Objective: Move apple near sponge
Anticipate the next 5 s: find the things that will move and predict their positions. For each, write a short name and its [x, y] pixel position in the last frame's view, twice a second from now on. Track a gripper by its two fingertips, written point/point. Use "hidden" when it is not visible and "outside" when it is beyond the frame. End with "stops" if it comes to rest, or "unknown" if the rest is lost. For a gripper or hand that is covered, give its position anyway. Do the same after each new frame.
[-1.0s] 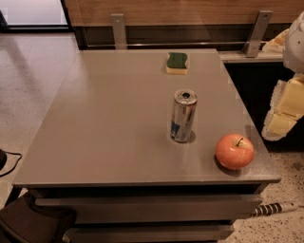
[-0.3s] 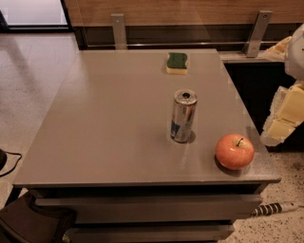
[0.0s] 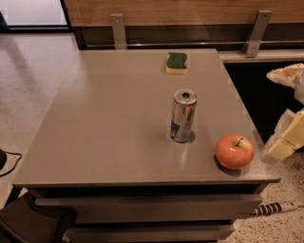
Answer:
red apple: [235, 152] [235, 152] [235, 152] [235, 152] [235, 152] [235, 152] [234, 152] [234, 151] [233, 151] [232, 151] [229, 143]
white gripper with yellow fingers: [263, 159]/[268, 75] [259, 179]/[272, 99] [247, 187]/[267, 112] [237, 186]/[261, 115] [231, 183]/[257, 113] [229, 186]/[254, 119] [226, 180]/[248, 126] [223, 170]/[241, 134] [220, 166]/[237, 136] [219, 166]/[236, 137] [217, 158]/[233, 130]

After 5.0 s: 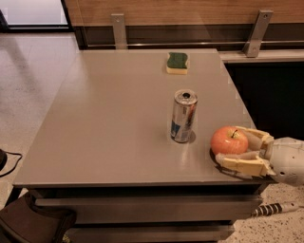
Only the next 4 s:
red apple: [229, 143] [231, 111] [238, 81] [231, 69] [224, 62] [216, 61] [205, 61] [200, 61] [199, 61]
white gripper with yellow fingers: [217, 158]/[233, 130] [220, 123]/[234, 101] [227, 92]/[240, 72] [220, 79]/[233, 61] [213, 69]/[225, 55] [205, 68]/[217, 55] [194, 68]/[207, 56] [189, 68]/[201, 56] [188, 69]/[200, 56]

